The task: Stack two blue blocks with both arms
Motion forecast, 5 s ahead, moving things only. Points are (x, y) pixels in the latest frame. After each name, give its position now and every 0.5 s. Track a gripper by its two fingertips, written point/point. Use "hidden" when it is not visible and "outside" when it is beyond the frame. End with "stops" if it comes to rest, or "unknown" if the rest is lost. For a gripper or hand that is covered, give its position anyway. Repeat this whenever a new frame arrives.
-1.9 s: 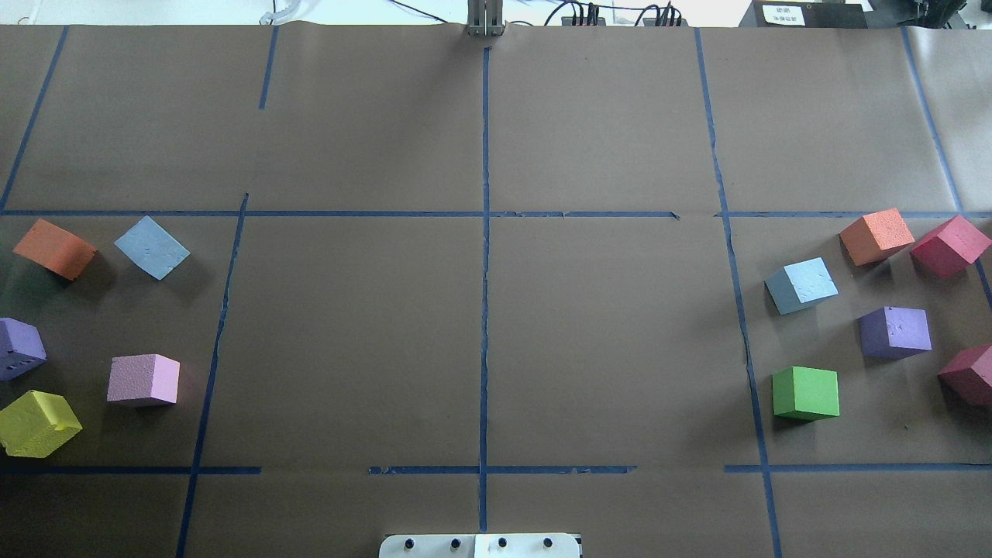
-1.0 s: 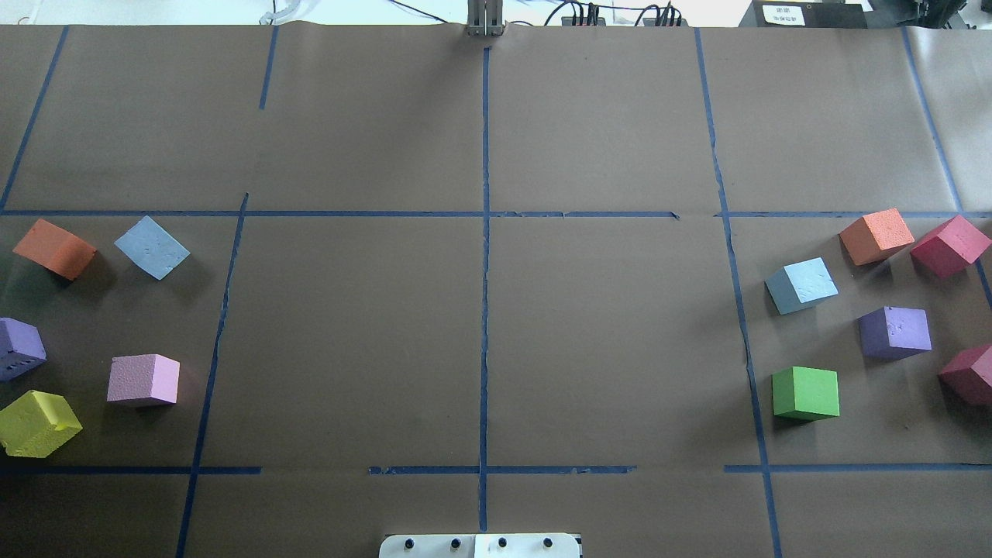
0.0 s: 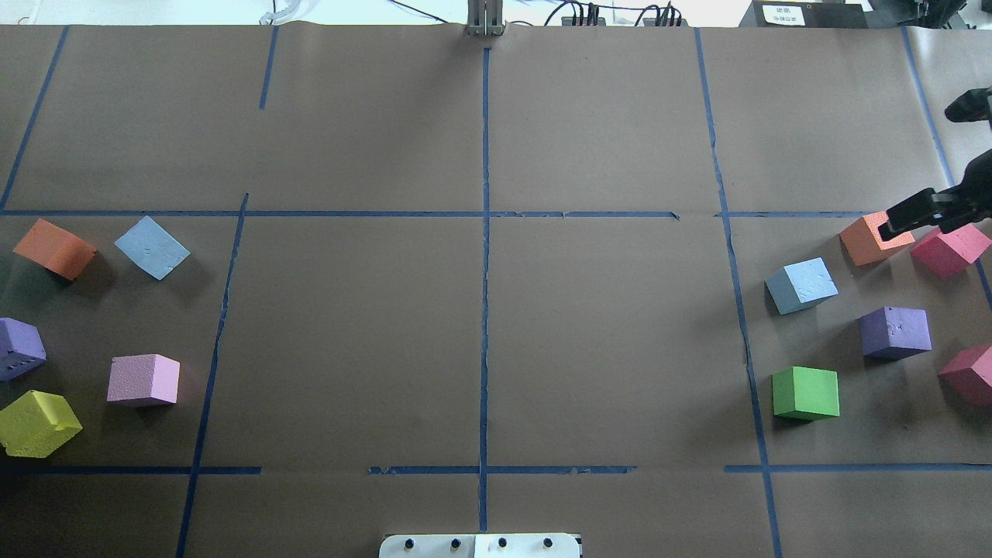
light blue block: (801, 285) (801, 285) (801, 285) (801, 285) (795, 282) (708, 256) (557, 269) (490, 282) (476, 291) stops
robot's right gripper: (884, 234)/(940, 227) (803, 260)/(858, 255) (785, 276)/(840, 268) (777, 285)/(829, 274) (780, 286)/(816, 277) (663, 251)/(702, 250) (505, 258)/(545, 265) (474, 276)/(511, 283) (460, 287)/(498, 292) (443, 270)/(502, 275) (582, 205)/(649, 222)

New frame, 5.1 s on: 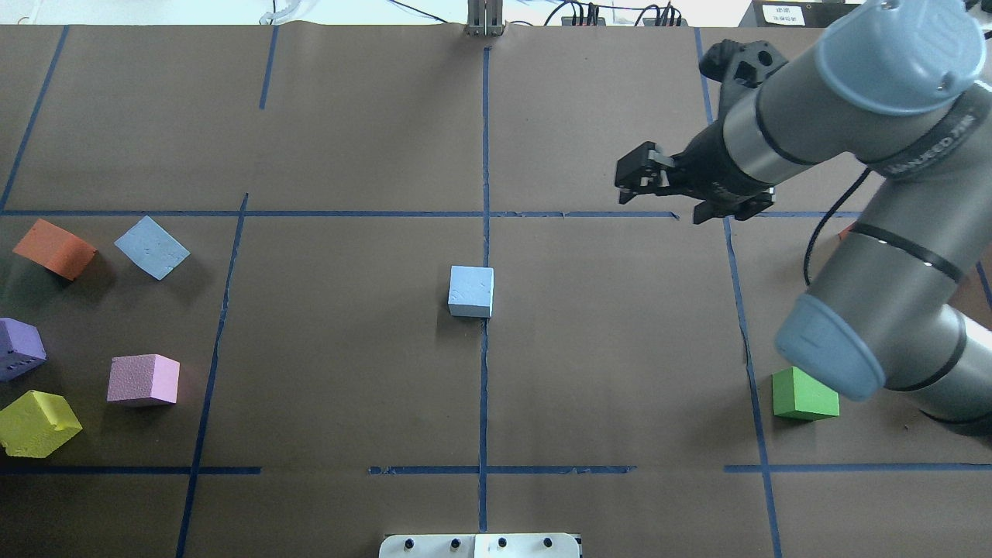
light blue block: (152, 246) (152, 246) (152, 247) (156, 248) (181, 247) (315, 229) (392, 240) (447, 260) (470, 273) stops
robot's left gripper: outside (56, 205)/(96, 239) (136, 232)/(173, 262) (146, 242)/(183, 271) (166, 241)/(196, 258) (307, 220)/(336, 224) (432, 255)/(467, 258) (453, 267)/(487, 271) (459, 272)/(494, 274) (457, 269)/(491, 270) (458, 276)/(491, 278)
robot's right gripper: (623, 199)/(690, 216) (751, 203)/(817, 212) (803, 217)/(868, 220) (806, 219)/(871, 222) (805, 219)/(870, 222) (807, 218)/(873, 221) stops

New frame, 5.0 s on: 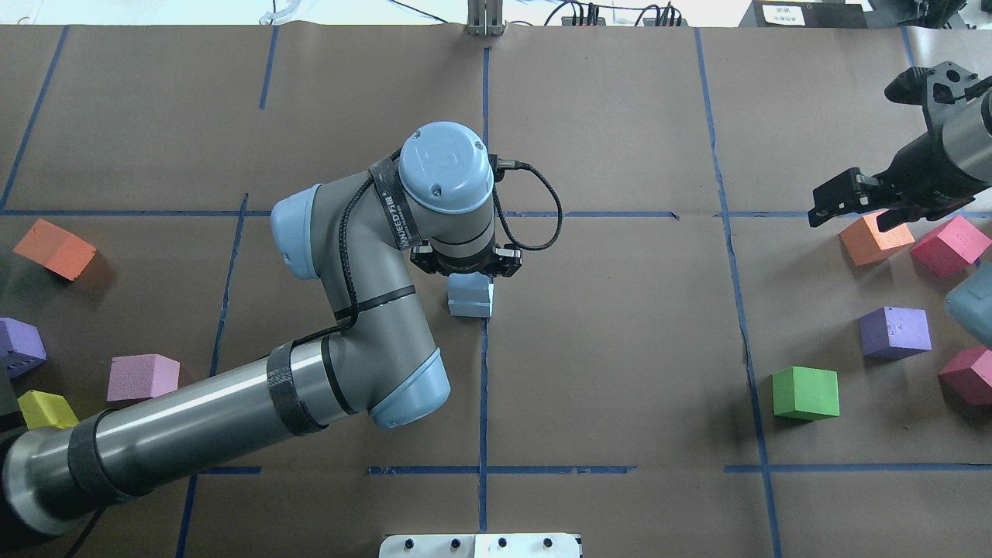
robot's left gripper: (458, 276)/(491, 278) (455, 281)/(489, 283) (449, 278)/(493, 280) (439, 266)/(502, 269) (343, 205)/(415, 209) (118, 137)/(184, 165) outside outside outside stops
robot's right gripper: (813, 221)/(877, 224) (814, 222)/(877, 226) (815, 222)/(877, 226) (815, 223)/(877, 226) (830, 211)/(892, 215) (942, 173)/outside outside outside stops

